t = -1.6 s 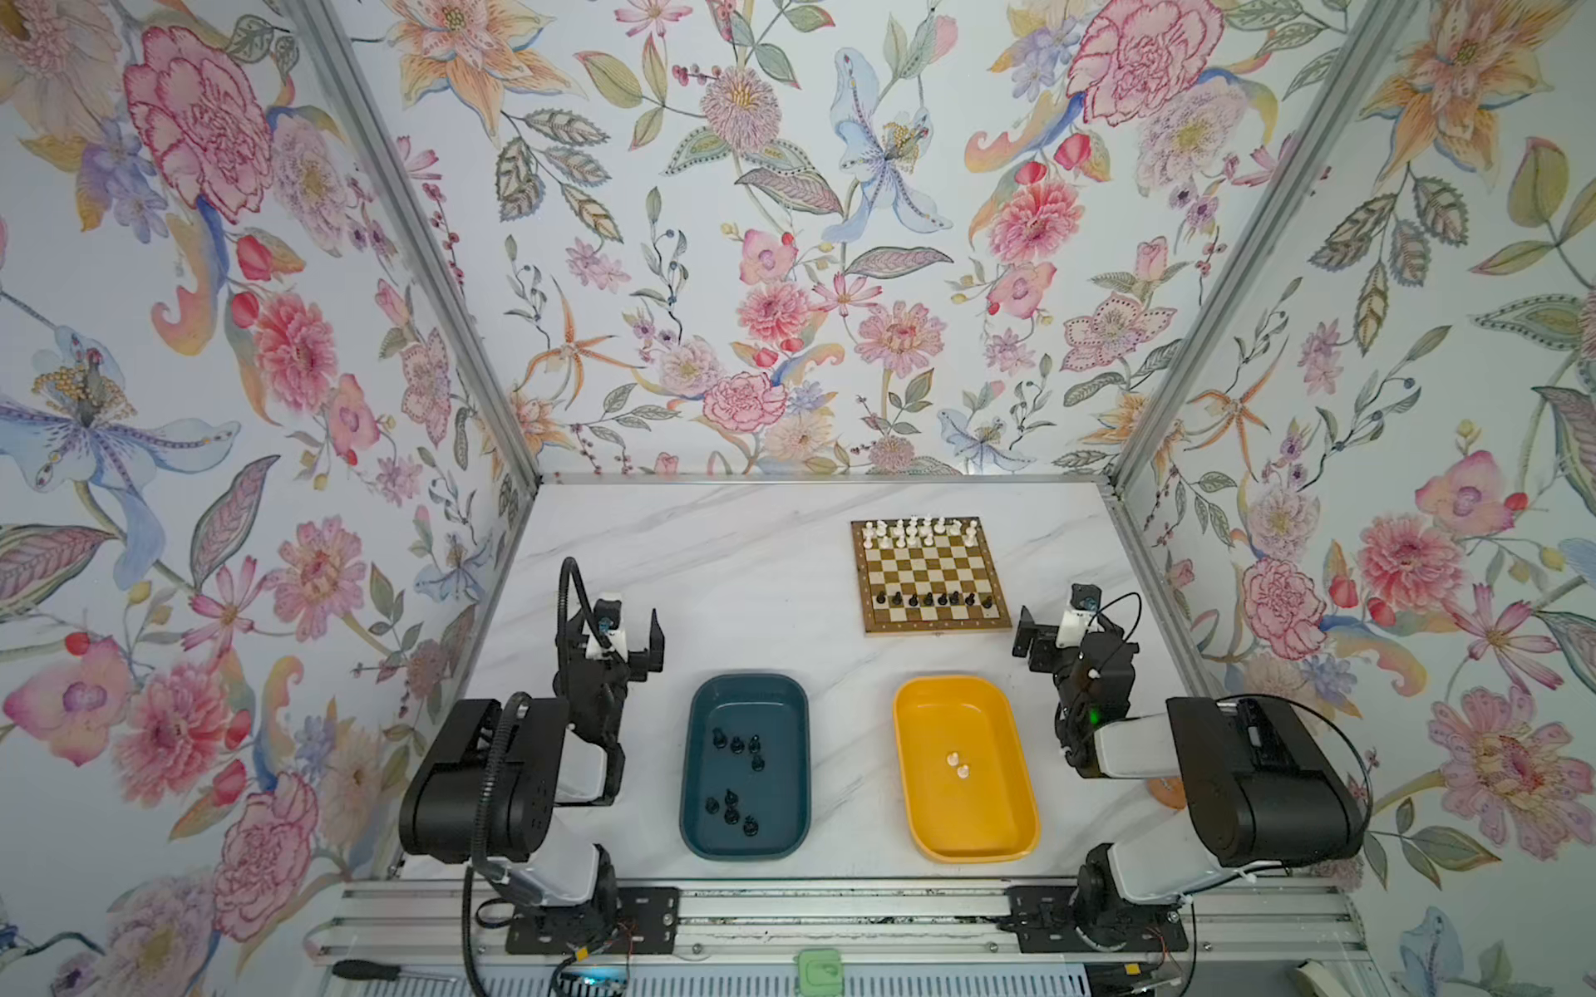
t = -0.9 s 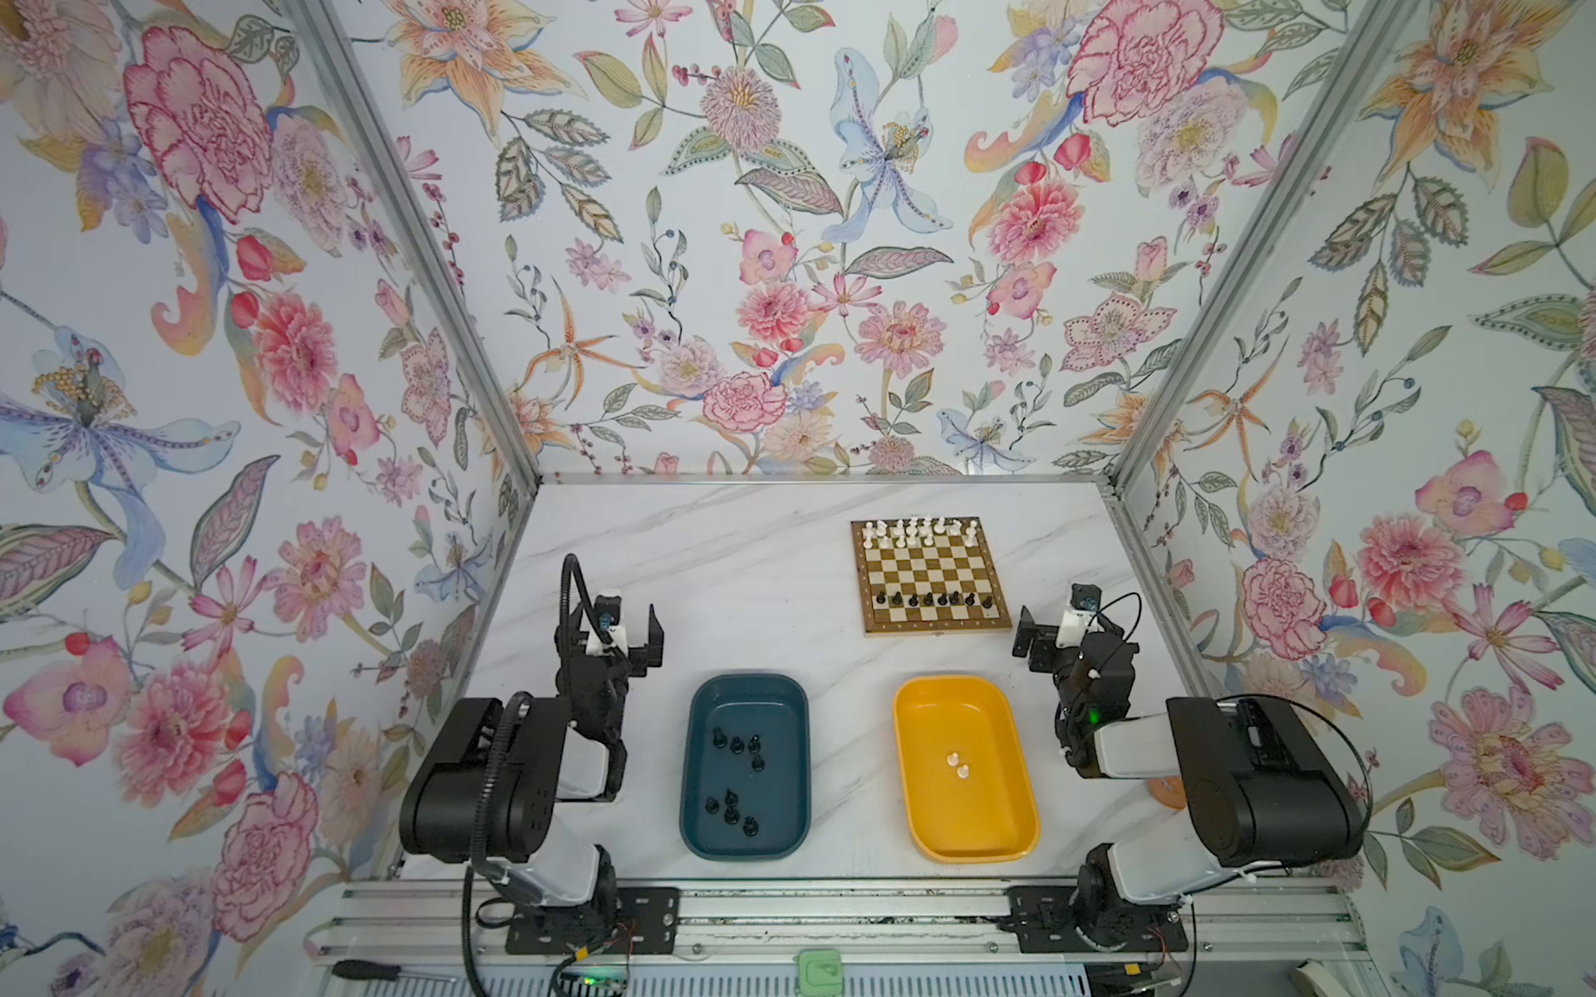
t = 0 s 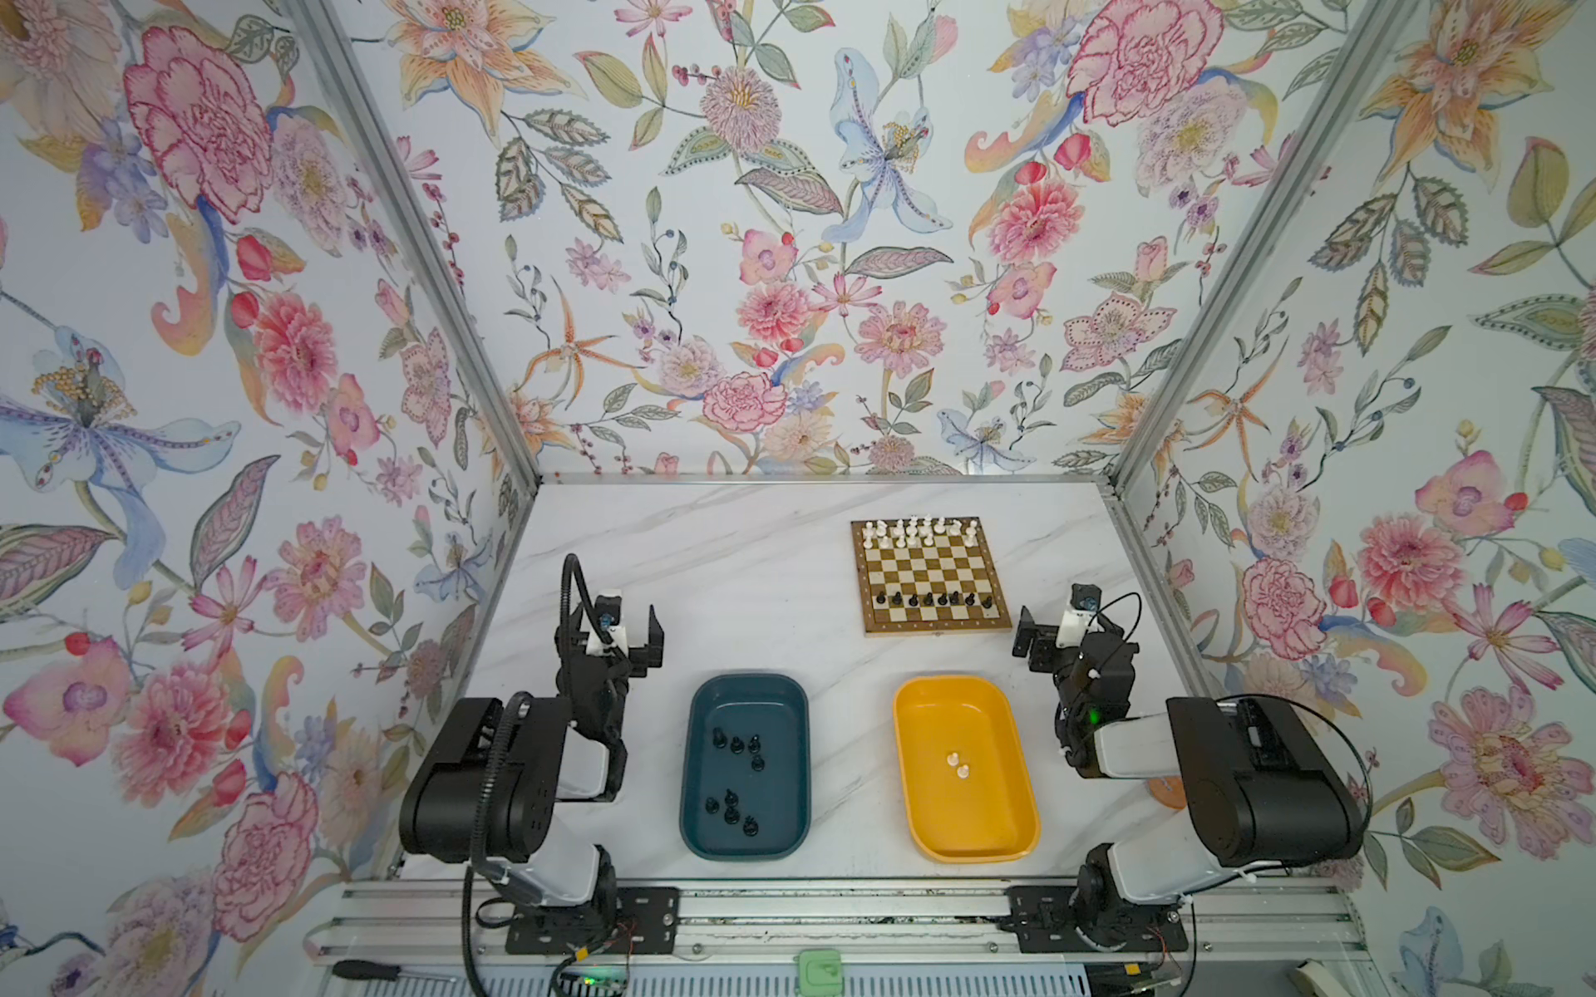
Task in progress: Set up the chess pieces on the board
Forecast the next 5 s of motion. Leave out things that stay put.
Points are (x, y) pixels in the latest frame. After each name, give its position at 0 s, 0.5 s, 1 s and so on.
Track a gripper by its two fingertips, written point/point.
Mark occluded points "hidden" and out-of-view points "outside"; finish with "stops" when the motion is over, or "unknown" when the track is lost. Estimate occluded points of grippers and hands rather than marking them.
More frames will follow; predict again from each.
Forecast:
robot's left gripper: (586, 605)/(652, 609) (586, 605)/(652, 609) (583, 599)/(649, 601) (578, 573)/(645, 575) (607, 545)/(677, 550) (690, 586)/(754, 605) (747, 592)/(804, 623) (762, 582)/(816, 615) stops
robot's right gripper: (1025, 610)/(1088, 615) (1025, 610)/(1088, 615) (1025, 610)/(1088, 615) (1042, 533)/(1110, 546) (997, 577)/(1060, 581) (965, 655)/(1004, 655) (966, 726)/(992, 728) (946, 740)/(961, 740) (946, 752)/(959, 752) stops

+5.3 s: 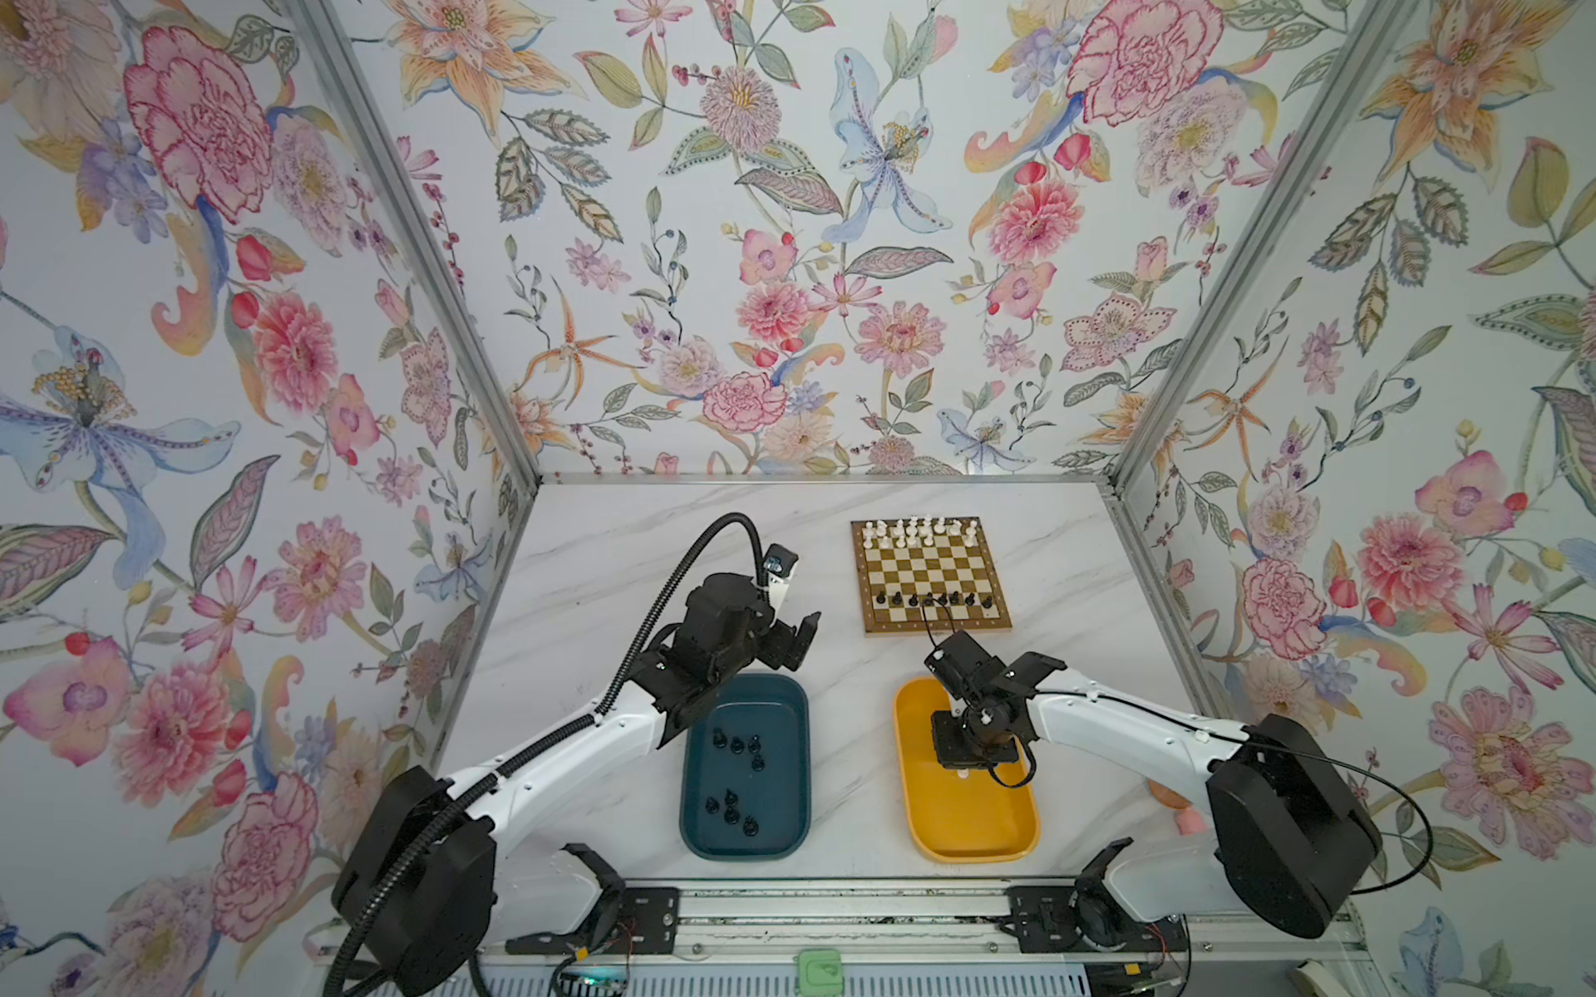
robot's left gripper: (765, 583)/(819, 617) (765, 584)/(818, 618) (775, 574)/(826, 610) (787, 535)/(842, 570) (786, 509)/(842, 539) (777, 491)/(834, 516) (767, 489)/(823, 512) (764, 480)/(820, 503) stops
robot's right gripper: (946, 759)/(956, 759) (948, 758)/(953, 758) (945, 691)/(950, 691) (959, 599)/(963, 599) (954, 562)/(957, 563) (956, 543)/(959, 544) stops

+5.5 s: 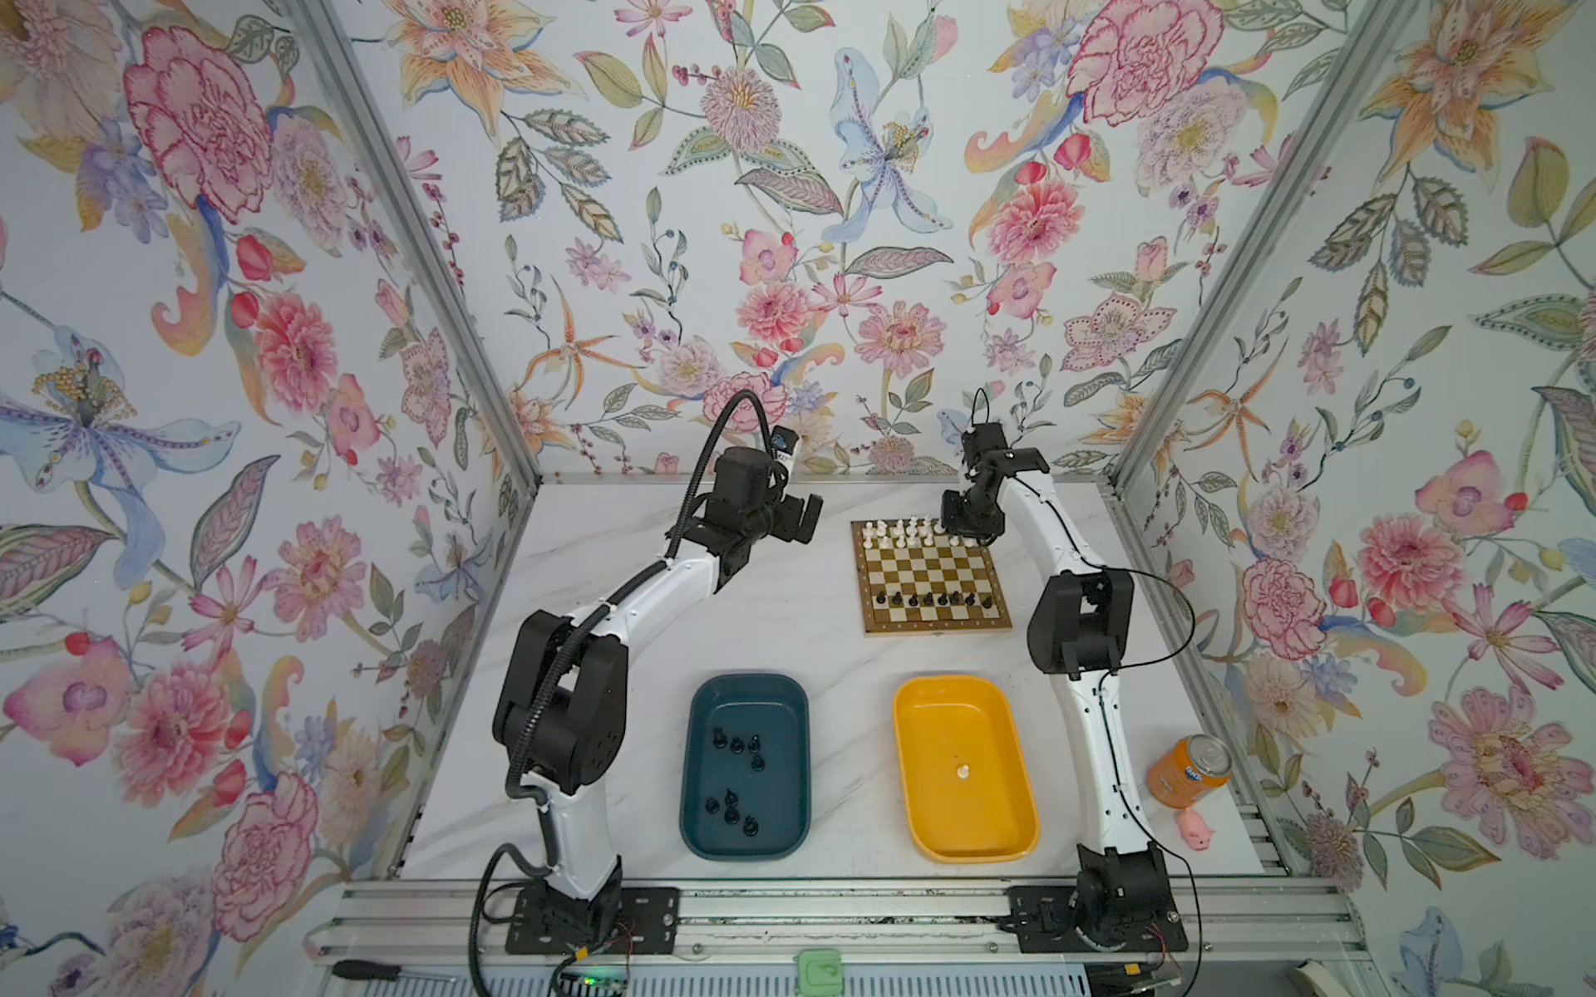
robot's right gripper: (947, 531)/(963, 533) (965, 525)/(969, 526) (975, 533)/(977, 534) (973, 537)/(975, 537) (972, 547)/(974, 547) (973, 546)/(977, 547) (985, 544)/(990, 545) (986, 528)/(991, 530) (978, 534)/(983, 535) stops

